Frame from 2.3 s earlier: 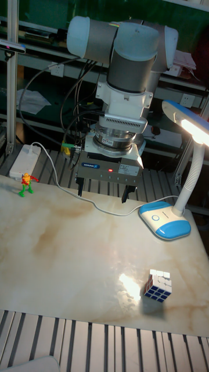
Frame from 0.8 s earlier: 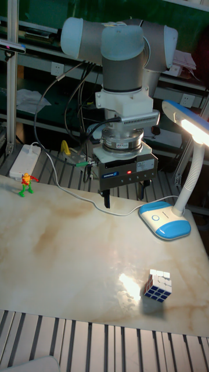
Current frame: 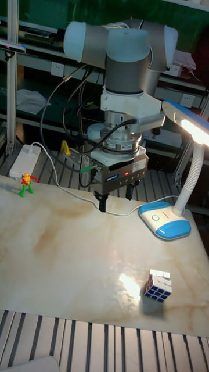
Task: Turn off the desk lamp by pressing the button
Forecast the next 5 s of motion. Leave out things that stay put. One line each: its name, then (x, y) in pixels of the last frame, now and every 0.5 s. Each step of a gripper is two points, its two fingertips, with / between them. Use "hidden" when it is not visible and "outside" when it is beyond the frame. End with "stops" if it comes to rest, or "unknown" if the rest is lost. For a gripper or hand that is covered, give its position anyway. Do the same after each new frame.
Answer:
robot gripper: (103, 211)/(129, 199) (99, 213)/(122, 199) (104, 213)/(127, 198) (112, 214)/(136, 197) (131, 213)/(157, 193) (138, 211)/(167, 190) (138, 210)/(166, 190) (137, 210)/(163, 190) (137, 210)/(160, 191) (129, 213)/(153, 195) (128, 216)/(152, 201)

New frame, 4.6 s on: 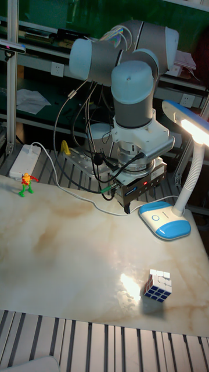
robot gripper: (128, 213)/(152, 196) (128, 217)/(152, 202) (129, 221)/(154, 207) (130, 225)/(154, 212) (128, 228)/(152, 215) (128, 224)/(151, 211) (128, 223)/(151, 209) (131, 223)/(154, 209) (133, 223)/(155, 208) (133, 223)/(155, 208) (133, 226)/(155, 212)

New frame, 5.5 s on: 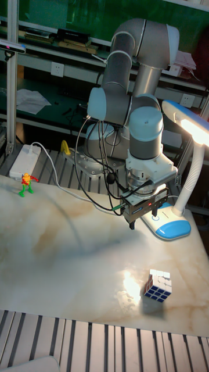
robot gripper: (132, 229)/(154, 216) (134, 227)/(156, 215) (136, 226)/(158, 214) (137, 226)/(159, 215) (136, 226)/(157, 215) (135, 225)/(156, 215) (135, 227)/(156, 216) (137, 228)/(157, 217) (137, 229)/(157, 218) (136, 230)/(156, 218) (135, 231)/(156, 219)

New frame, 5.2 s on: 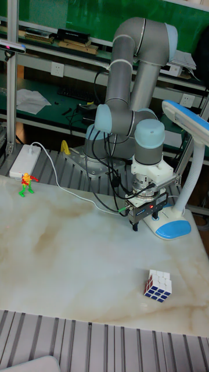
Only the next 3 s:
robot gripper: (135, 231)/(155, 219) (134, 226)/(154, 215) (130, 224)/(151, 214) (120, 223)/(143, 215) (114, 225)/(139, 219) (109, 231)/(137, 228) (106, 236)/(136, 236)

